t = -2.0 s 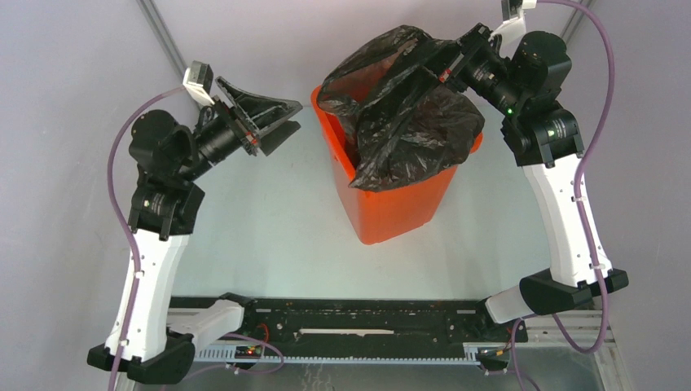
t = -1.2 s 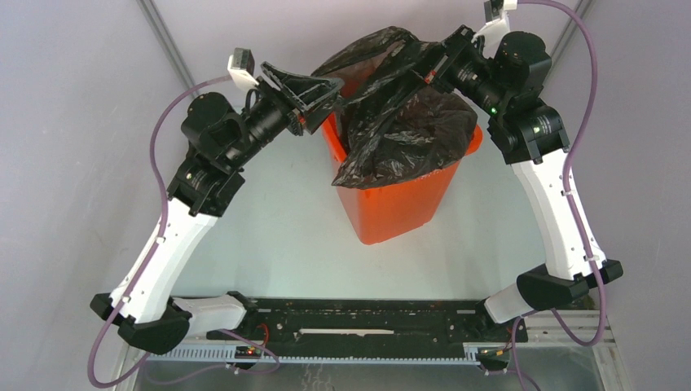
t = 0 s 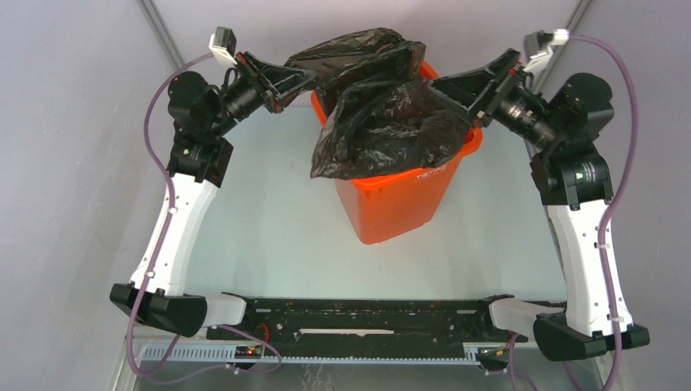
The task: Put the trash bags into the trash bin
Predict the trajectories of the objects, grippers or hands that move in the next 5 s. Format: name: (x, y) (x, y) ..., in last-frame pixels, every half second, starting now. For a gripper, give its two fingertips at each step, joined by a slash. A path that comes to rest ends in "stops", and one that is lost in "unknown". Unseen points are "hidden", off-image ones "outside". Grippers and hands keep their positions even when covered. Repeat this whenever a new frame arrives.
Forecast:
black trash bag: (382, 110) (383, 126) (382, 134) (380, 127) (377, 120) (368, 111) (374, 106) (375, 115) (377, 116) (375, 112) (362, 121)
robot's left gripper: (315, 72)/(315, 72) (309, 66)/(309, 66) (308, 69)/(308, 69) (306, 67)/(306, 67) (307, 67)/(307, 67) (305, 68)/(305, 68) (273, 98)/(275, 77) (260, 100)/(277, 98) (312, 113)/(341, 122) (311, 115)/(311, 115) (314, 108)/(314, 108)
robot's right gripper: (431, 81)/(438, 94) (418, 76)/(422, 87) (399, 88)/(409, 100) (406, 103)/(416, 107) (388, 96)/(398, 103) (383, 74)/(385, 75) (386, 69)/(386, 69) (398, 87)/(398, 87) (402, 83)/(402, 83) (399, 86)/(399, 86) (371, 130)/(371, 130)

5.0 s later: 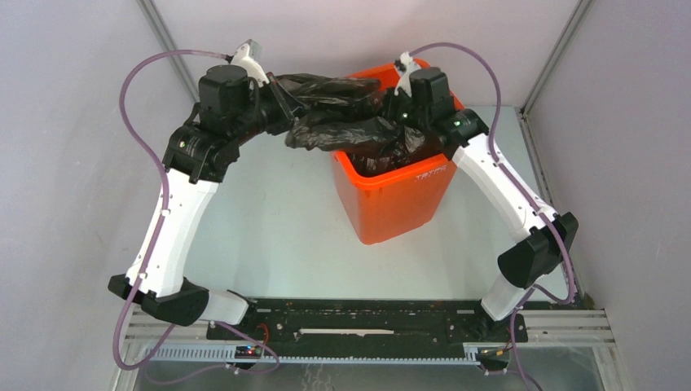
black trash bag: (361, 122) (382, 108) (369, 120) (363, 116) (375, 112) (381, 115) (373, 116) (369, 115) (387, 111) (396, 104) (396, 111)
robot's left gripper: (310, 109)/(310, 109) (336, 80)/(336, 80) (325, 102)/(325, 102) (330, 108)/(330, 108) (323, 124)/(323, 124) (332, 126)/(332, 126) (334, 131)/(334, 131) (322, 109)/(322, 109) (341, 76)/(341, 76) (330, 81)/(330, 81) (306, 122)/(306, 122)
robot's right gripper: (368, 125)/(368, 125) (410, 90)/(410, 90) (420, 120)/(420, 120) (401, 133)/(401, 133) (412, 131)/(412, 131) (447, 127)/(447, 127) (429, 143)/(429, 143) (414, 141)/(414, 141) (423, 137)/(423, 137) (462, 127)/(462, 127) (479, 140)/(479, 140)

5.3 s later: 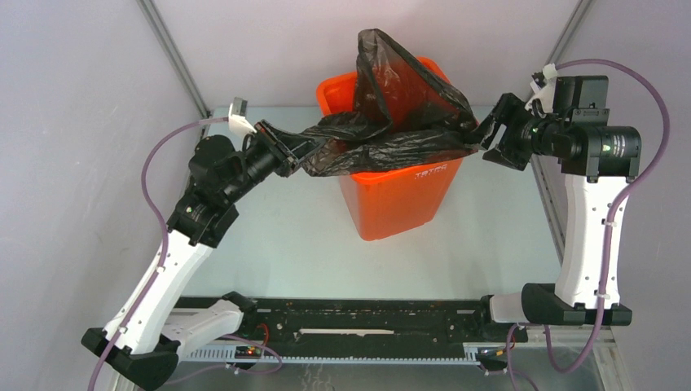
robot's left gripper: (323, 140)/(323, 139) (326, 147)/(327, 146) (325, 149)/(325, 149) (328, 151)/(328, 151) (326, 151)/(326, 151) (327, 152)/(327, 152) (326, 152)/(327, 151) (327, 156)/(329, 153) (335, 161)/(335, 161) (340, 166)/(340, 166) (333, 160)/(333, 160)
robot's right gripper: (464, 142)/(485, 155) (449, 152)/(457, 168) (458, 129)/(461, 147) (462, 133)/(464, 145) (469, 126)/(471, 141) (464, 129)/(467, 141) (473, 134)/(473, 134) (498, 128)/(498, 128) (502, 146)/(502, 146) (491, 150)/(491, 150) (505, 125)/(505, 125)

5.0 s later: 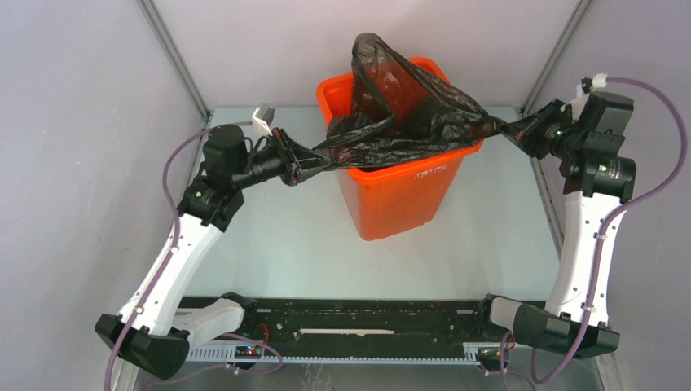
black trash bag: (406, 113) (409, 115) (408, 122) (400, 126) (394, 129) (383, 136) (379, 139) (378, 139) (377, 137) stops
orange trash bin: (397, 146) (397, 146) (397, 146) (397, 146) (392, 147) (381, 150) stops
robot's left gripper: (333, 161)/(333, 161) (338, 168)/(338, 168) (341, 188)/(342, 186) (317, 188)/(327, 174) (292, 203)/(312, 190) (299, 183)/(311, 180) (272, 188)/(290, 189) (288, 165)/(300, 166) (297, 142)/(317, 153) (325, 151)/(348, 156) (318, 139)/(328, 139)
robot's right gripper: (502, 128)/(502, 128) (507, 132)/(507, 132) (506, 149)/(506, 149) (492, 145)/(494, 147) (458, 146)/(464, 154) (446, 147)/(453, 154) (448, 146)/(457, 155) (449, 146)/(459, 156) (462, 142)/(481, 158) (478, 137)/(498, 148) (434, 107)/(462, 105)

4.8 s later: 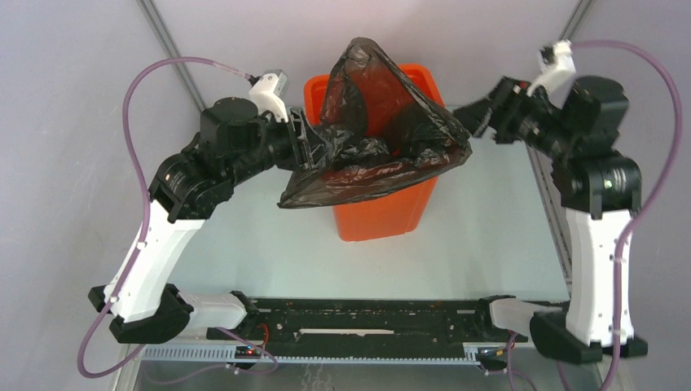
black trash bag: (377, 134) (376, 130) (376, 126) (374, 120) (380, 119) (381, 116) (382, 119) (382, 120) (382, 122) (380, 130) (380, 133)
robot's left gripper: (316, 144)/(330, 145) (317, 134)/(317, 134) (299, 115)/(299, 115) (284, 95)/(284, 95) (294, 94)/(294, 94) (303, 106)/(303, 106) (310, 103)/(310, 103) (310, 101)/(310, 101) (309, 100)/(309, 100) (308, 105)/(308, 105) (308, 119)/(308, 118)
robot's right gripper: (454, 111)/(478, 113) (419, 115)/(445, 107) (435, 110)/(441, 109) (448, 94)/(452, 96) (446, 91)/(450, 94) (440, 73)/(453, 85) (416, 58)/(434, 62) (420, 57)/(427, 59) (428, 64)/(429, 64) (421, 88)/(422, 89) (433, 86)/(437, 93)

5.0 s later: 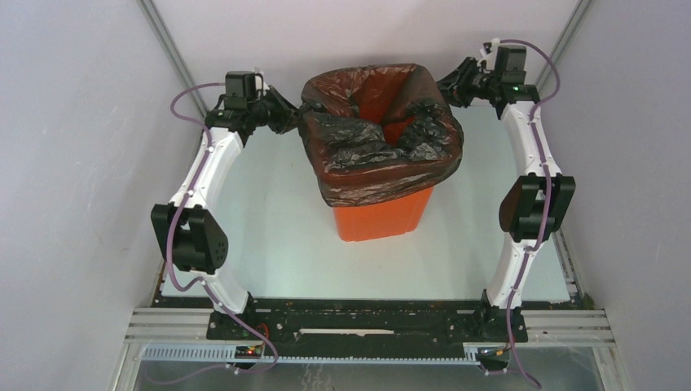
robot's left gripper: (308, 118)/(308, 118) (289, 123)/(303, 108) (275, 145)/(291, 126) (312, 180)/(321, 167) (316, 181)/(324, 170) (313, 190)/(324, 178) stops
robot's right gripper: (430, 88)/(434, 94) (444, 85)/(455, 101) (456, 116)/(469, 133) (442, 148)/(451, 159) (443, 152)/(454, 163) (480, 112)/(503, 129) (393, 98)/(415, 101) (344, 152)/(359, 150) (354, 131)/(381, 129) (389, 148)/(414, 146) (364, 118)/(393, 115)

